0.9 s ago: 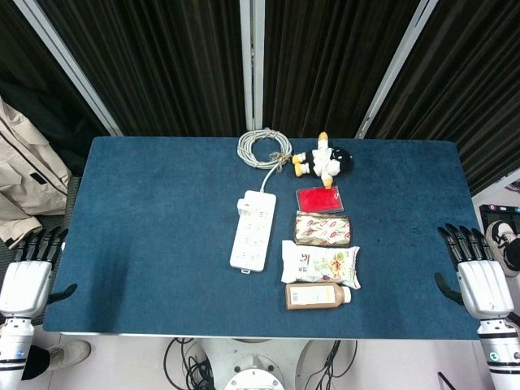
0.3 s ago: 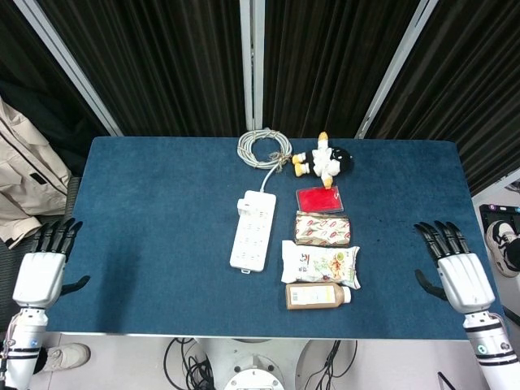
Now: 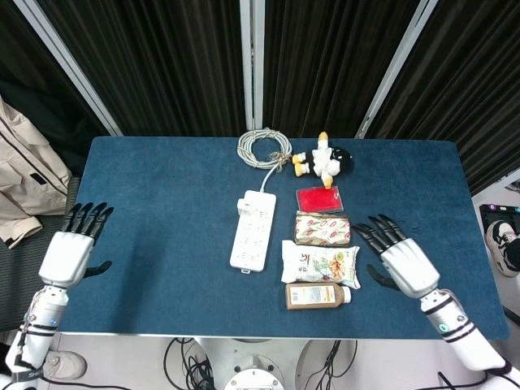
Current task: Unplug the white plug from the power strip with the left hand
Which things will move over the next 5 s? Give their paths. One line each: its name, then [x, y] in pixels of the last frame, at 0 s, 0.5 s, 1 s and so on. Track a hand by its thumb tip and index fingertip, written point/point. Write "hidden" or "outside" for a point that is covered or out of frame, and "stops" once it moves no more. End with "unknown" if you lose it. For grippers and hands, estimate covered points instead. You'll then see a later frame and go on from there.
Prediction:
left robot hand: [111, 262]/[113, 208] [187, 232]/[210, 186] [236, 225]/[265, 193] [243, 223]/[265, 202] [247, 220]/[262, 208] [249, 217]/[256, 210] [250, 216]/[255, 210] [249, 214]/[253, 208] [248, 212]/[252, 206] stops
right robot hand: [367, 266]/[352, 227] [278, 275]/[249, 252] [262, 270]/[236, 247] [261, 269]/[237, 247] [261, 267]/[239, 248] [262, 266]/[241, 248] [262, 265]/[241, 248] [263, 264]/[242, 246] stops

